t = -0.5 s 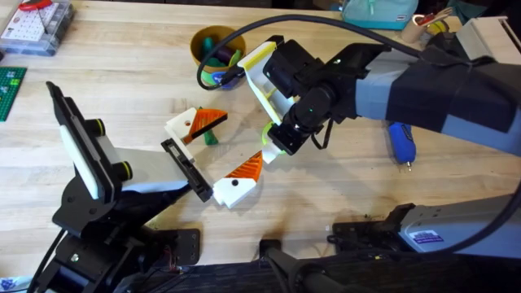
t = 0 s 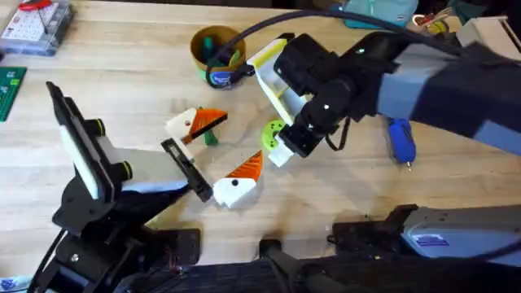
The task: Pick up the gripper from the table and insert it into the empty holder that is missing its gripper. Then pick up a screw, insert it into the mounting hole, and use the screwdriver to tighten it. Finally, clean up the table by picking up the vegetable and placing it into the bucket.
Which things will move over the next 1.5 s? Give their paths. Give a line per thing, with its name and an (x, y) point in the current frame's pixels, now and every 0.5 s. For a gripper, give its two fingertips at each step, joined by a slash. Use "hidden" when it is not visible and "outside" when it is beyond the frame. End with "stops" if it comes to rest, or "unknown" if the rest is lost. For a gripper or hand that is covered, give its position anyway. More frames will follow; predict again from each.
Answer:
right gripper: (276, 143)/(294, 118) (272, 142)/(287, 119) (273, 138)/(282, 123) (275, 137)/(282, 127)

